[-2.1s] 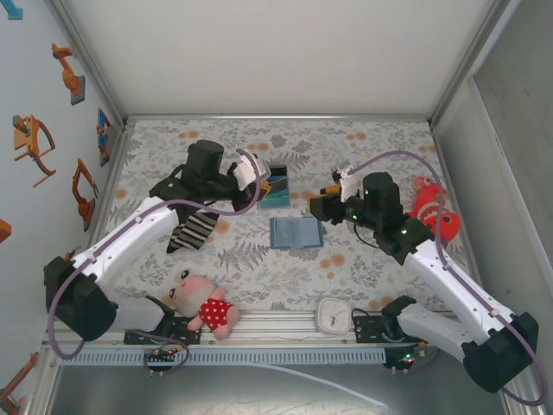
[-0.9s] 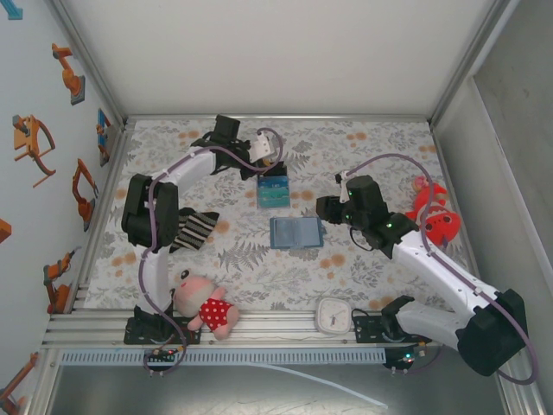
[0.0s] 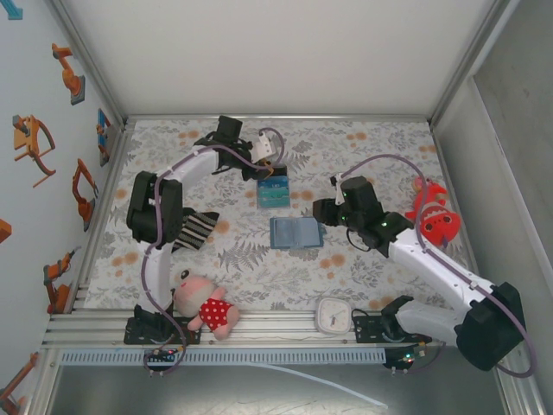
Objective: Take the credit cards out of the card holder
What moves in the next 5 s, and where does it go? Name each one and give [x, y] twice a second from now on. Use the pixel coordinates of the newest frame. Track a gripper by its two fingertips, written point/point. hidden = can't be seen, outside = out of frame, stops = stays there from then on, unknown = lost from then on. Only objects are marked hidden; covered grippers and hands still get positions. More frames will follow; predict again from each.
robot's left gripper: [272, 165]/[273, 172] [244, 148]/[263, 171] [204, 179]/[232, 186] [192, 184]/[221, 187] [187, 185]/[215, 184] [201, 181]/[231, 187] [215, 182]/[246, 190] [238, 186]/[268, 197] [250, 212]/[276, 227] [254, 223]/[279, 238] [254, 225]/[279, 240]
robot's right gripper: [317, 205]/[330, 205] [290, 225]/[302, 222] [275, 233]/[289, 228] [276, 238]/[292, 231] [280, 234]/[287, 231] [286, 239]/[290, 237] [295, 239]/[304, 235] [310, 235]/[320, 233] [319, 221]/[330, 221] [303, 229]/[309, 230] [297, 230]/[301, 231]

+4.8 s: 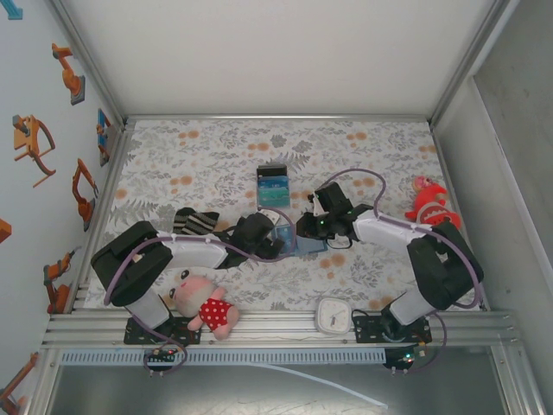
robot's left gripper: [254, 225]/[279, 240] [255, 226]/[279, 241] [255, 225]/[279, 241] [253, 225]/[278, 241] [253, 225]/[277, 241] [253, 225]/[277, 240] [255, 224]/[280, 239] [255, 224]/[280, 239] [264, 213]/[288, 229] [262, 218]/[286, 235] [260, 221]/[285, 236]

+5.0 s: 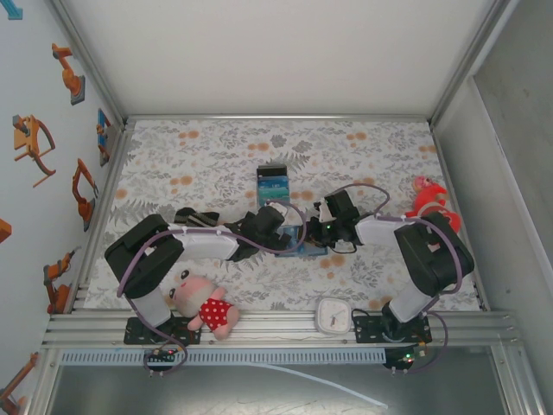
blue credit card: [292, 239] [292, 237] [299, 230] [305, 223] [305, 218] [301, 223] [298, 223] [283, 212] [282, 195] [285, 190] [288, 197]
robot's left gripper: [260, 221]/[285, 236] [260, 222]/[284, 236] [259, 223]/[284, 237] [254, 211]/[282, 225] [260, 189]/[283, 202] [287, 203]/[294, 218] [293, 223]/[293, 223] [279, 218]/[279, 218] [275, 199]/[275, 199] [281, 196]/[281, 196] [263, 186]/[274, 199]
robot's right gripper: [299, 237]/[303, 240] [297, 235]/[297, 236] [306, 233]/[306, 233] [313, 223]/[313, 223] [312, 212]/[312, 212] [305, 222]/[305, 222] [303, 220]/[303, 220] [315, 207]/[328, 198] [294, 201]/[302, 198] [292, 194]/[294, 192] [293, 197]/[293, 197]

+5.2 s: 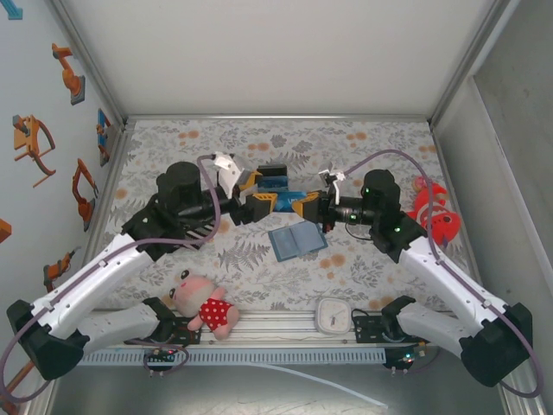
blue credit card: [289, 201] [289, 213] [278, 200] [274, 191] [274, 184] stops
robot's left gripper: [262, 178]/[275, 196] [281, 202]/[286, 214] [283, 209]/[283, 209] [266, 179]/[266, 179] [276, 167]/[276, 167] [277, 178]/[277, 178] [275, 180]/[275, 180] [276, 178]/[276, 181] [273, 172]/[275, 181] [259, 155]/[271, 181] [226, 177]/[251, 191]
robot's right gripper: [294, 204]/[294, 204] [292, 216]/[292, 216] [292, 214]/[295, 209] [312, 198]/[326, 192] [321, 199]/[337, 196] [325, 197]/[342, 194] [325, 196]/[342, 194] [324, 197]/[341, 194] [323, 198]/[339, 196] [312, 213]/[325, 211] [284, 237]/[296, 232]

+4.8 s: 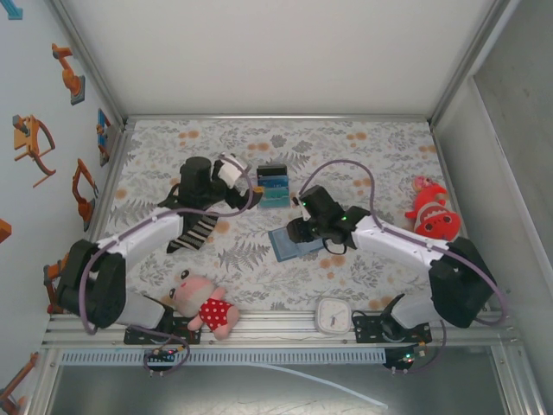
robot's left gripper: [242, 167]/[262, 188] [201, 191]/[230, 192] [193, 195]/[220, 188] [191, 194]/[219, 186] [191, 194]/[219, 185] [203, 194]/[232, 189] [227, 193]/[258, 195] [245, 212]/[274, 220] [246, 225]/[274, 234] [248, 230]/[275, 239] [248, 231]/[274, 240]
robot's right gripper: [294, 230]/[306, 226] [281, 246]/[289, 241] [281, 249]/[293, 243] [280, 250]/[293, 243] [284, 246]/[292, 243] [289, 241]/[294, 240] [302, 236]/[310, 234] [320, 230]/[328, 229] [314, 228]/[322, 227] [300, 231]/[306, 231] [295, 235]/[298, 236]

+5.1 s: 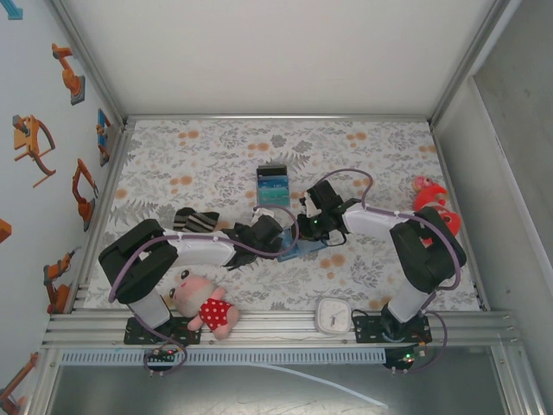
robot's left gripper: [248, 231]/[274, 240] [248, 230]/[274, 239] [248, 229]/[274, 239] [246, 228]/[272, 238] [246, 228]/[272, 238] [246, 228]/[272, 238] [246, 228]/[272, 237] [246, 228]/[272, 237] [258, 216]/[284, 227] [259, 221]/[285, 233] [259, 221]/[284, 233]
robot's right gripper: [294, 236]/[297, 236] [295, 235]/[298, 236] [293, 238]/[296, 238] [293, 237]/[293, 237] [290, 235]/[291, 236] [290, 235]/[290, 235] [297, 235]/[297, 235] [302, 234]/[302, 234] [302, 234]/[302, 234] [302, 234]/[302, 234] [306, 230]/[306, 230]

